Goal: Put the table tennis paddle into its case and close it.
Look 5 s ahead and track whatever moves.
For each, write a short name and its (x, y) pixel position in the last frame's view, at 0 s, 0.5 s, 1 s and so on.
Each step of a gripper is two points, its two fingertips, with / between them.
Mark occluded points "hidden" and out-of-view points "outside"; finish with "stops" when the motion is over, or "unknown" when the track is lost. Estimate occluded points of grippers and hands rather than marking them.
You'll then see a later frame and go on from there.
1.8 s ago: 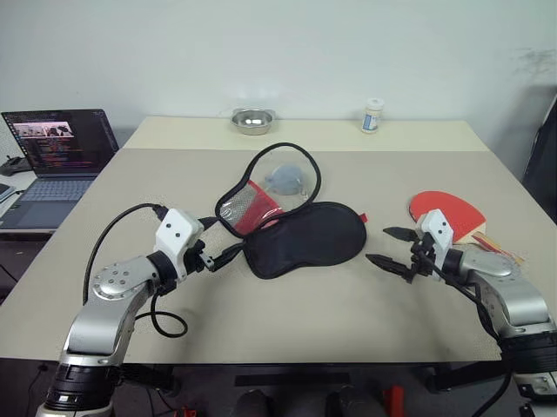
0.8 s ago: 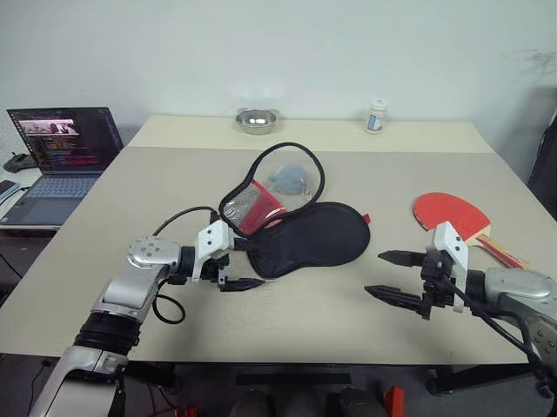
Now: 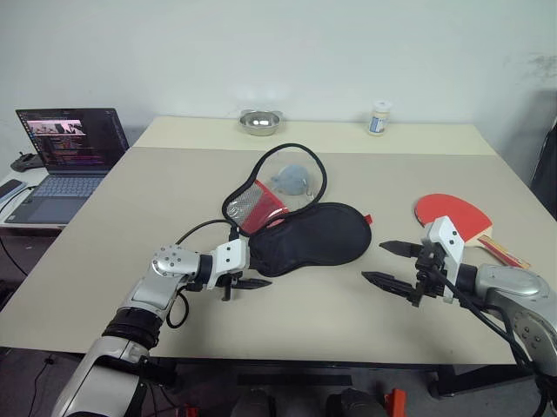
red table tennis paddle: (463, 224) (464, 224) (460, 222) (453, 220) (450, 219) (446, 219) (448, 219) (449, 219) (451, 220) (450, 219) (440, 215)
red and black paddle case: (296, 215) (307, 210) (314, 203) (309, 202) (306, 202) (301, 202) (315, 207) (329, 212) (332, 213) (331, 213) (322, 213)
blue and white plush keychain: (292, 180) (293, 178) (291, 175) (284, 176) (281, 176) (277, 177) (283, 178) (289, 179) (290, 180) (289, 180) (279, 180)
left gripper: (267, 262)/(272, 282) (303, 253)/(308, 264) (332, 246)/(340, 254) (265, 232)/(278, 251) (249, 230)/(261, 251) (238, 229)/(250, 250) (245, 229)/(256, 252) (252, 232)/(261, 256) (259, 232)/(269, 256) (284, 215)/(293, 240) (309, 212)/(316, 242)
right gripper: (379, 245)/(361, 273) (404, 235)/(386, 262) (421, 224)/(402, 250) (398, 229)/(376, 248) (363, 230)/(350, 242) (333, 237)/(327, 243) (350, 242)/(347, 247) (372, 238)/(370, 242) (411, 217)/(398, 227) (465, 217)/(443, 235) (481, 230)/(459, 245)

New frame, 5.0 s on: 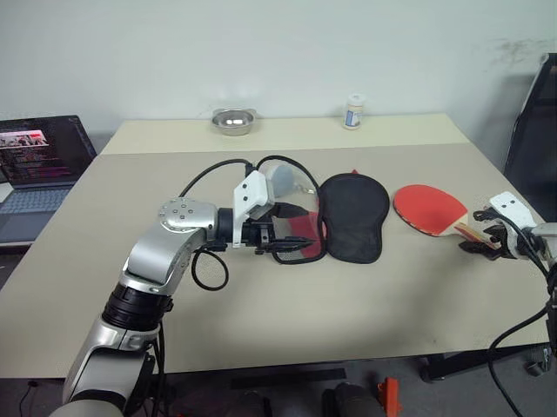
red table tennis paddle: (440, 215) (434, 214) (438, 208) (393, 194) (357, 195) (355, 200) (354, 202) (358, 202) stops
left gripper: (309, 212)/(316, 242) (296, 211)/(303, 239) (282, 210)/(291, 236) (268, 209)/(277, 235) (262, 209)/(272, 235) (262, 209)/(272, 235) (262, 209)/(272, 234) (262, 208)/(272, 234) (263, 208)/(272, 234) (259, 211)/(269, 236) (239, 222)/(244, 233)
right gripper: (481, 230)/(459, 245) (463, 228)/(449, 238) (457, 224)/(448, 230) (403, 215)/(396, 220) (361, 217)/(354, 222) (361, 222)/(354, 226) (365, 229)/(354, 236) (367, 227)/(358, 232) (365, 227)/(356, 233) (366, 221)/(351, 227) (373, 205)/(356, 222)

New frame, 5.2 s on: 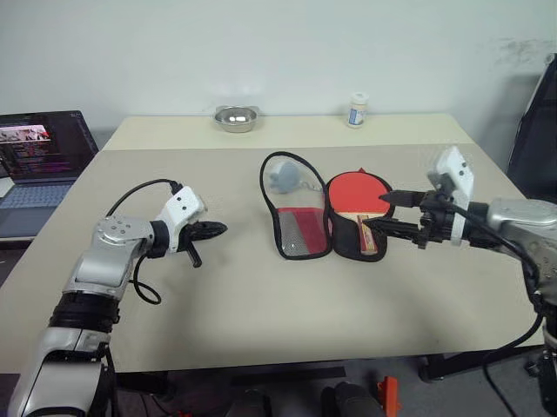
red table tennis paddle: (359, 203) (359, 204) (359, 204) (359, 204) (357, 204) (339, 207) (285, 235) (299, 254) (309, 265) (312, 271) (312, 271)
red and black paddle case: (326, 210) (336, 211) (348, 212) (359, 213) (357, 213) (340, 212) (286, 244) (301, 267) (311, 280) (315, 287) (314, 287)
blue and white plush keychain: (285, 175) (286, 175) (287, 175) (288, 175) (285, 176) (272, 181) (248, 189) (255, 200) (258, 210) stops
left gripper: (227, 227)/(227, 229) (246, 222)/(246, 226) (267, 219)/(267, 222) (288, 215)/(287, 219) (274, 215)/(273, 218) (254, 225)/(254, 228) (255, 238)/(255, 241) (250, 274)/(249, 277) (249, 289)/(248, 291) (251, 291)/(250, 294) (254, 288)/(253, 291)
right gripper: (378, 197)/(362, 222) (386, 202)/(369, 224) (395, 206)/(374, 222) (405, 211)/(379, 221) (393, 214)/(371, 222) (355, 222)/(350, 226) (298, 252)/(295, 255) (315, 276)/(312, 279) (327, 288)/(325, 291) (333, 295)/(331, 298) (365, 287)/(343, 305)

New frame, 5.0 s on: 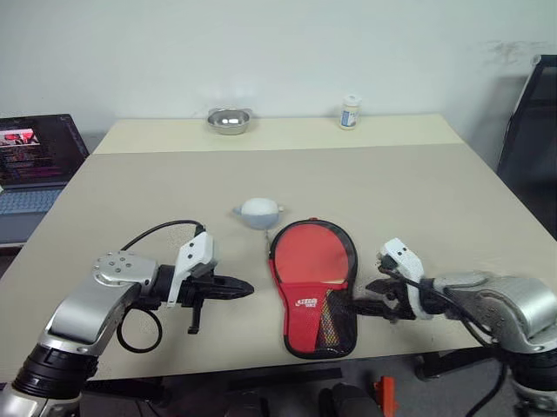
blue and white plush keychain: (259, 214) (254, 214) (255, 214) (254, 215) (251, 215) (262, 206) hidden hidden (367, 213) (352, 218) (354, 215)
left gripper: (254, 288)/(253, 291) (247, 270)/(246, 273) (240, 212)/(255, 230) (247, 197)/(264, 220) (247, 207)/(260, 226) (261, 204)/(265, 212) (309, 185)/(312, 192) (359, 196)/(363, 203) (368, 208)/(372, 218) (356, 196)/(367, 212) (300, 169)/(322, 187)
right gripper: (365, 287)/(343, 305) (308, 229)/(294, 259) (307, 234)/(290, 258) (304, 239)/(285, 261) (305, 242)/(285, 266) (310, 248)/(292, 275) (308, 248)/(291, 275) (309, 252)/(292, 278) (307, 255)/(288, 282) (301, 254)/(284, 281) (334, 250)/(315, 276)

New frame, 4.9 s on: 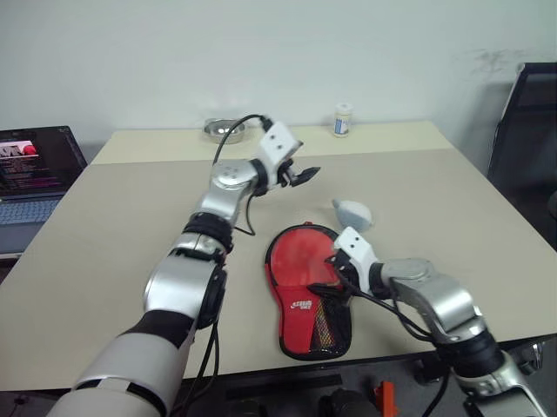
red table tennis paddle: (307, 275) (309, 274) (307, 275) (309, 275) (314, 275) (323, 275) (332, 280) (333, 284) (332, 285) (331, 284) (323, 281)
red and black paddle case: (309, 290) (311, 289) (309, 290) (310, 290) (316, 290) (324, 292) (333, 297) (334, 301) (334, 302) (331, 302) (324, 299)
blue and white plush keychain: (353, 215) (355, 215) (353, 216) (355, 216) (372, 219) (398, 263) (409, 309) (411, 367) (400, 388) hidden (355, 405)
left gripper: (296, 152)/(321, 168) (316, 235)/(326, 266) (318, 246)/(326, 273) (318, 247)/(328, 273) (323, 247)/(332, 274) (331, 248)/(340, 276) (342, 250)/(349, 279) (342, 249)/(349, 278) (341, 249)/(348, 277) (328, 249)/(337, 277) (281, 249)/(292, 276)
right gripper: (325, 260)/(306, 287) (373, 209)/(352, 233) (371, 187)/(348, 204) (354, 201)/(340, 215) (368, 210)/(362, 220) (398, 255)/(392, 262) (410, 301)/(402, 315) (412, 352)/(403, 375) (404, 350)/(403, 386) (393, 274)/(386, 306) (368, 235)/(355, 256)

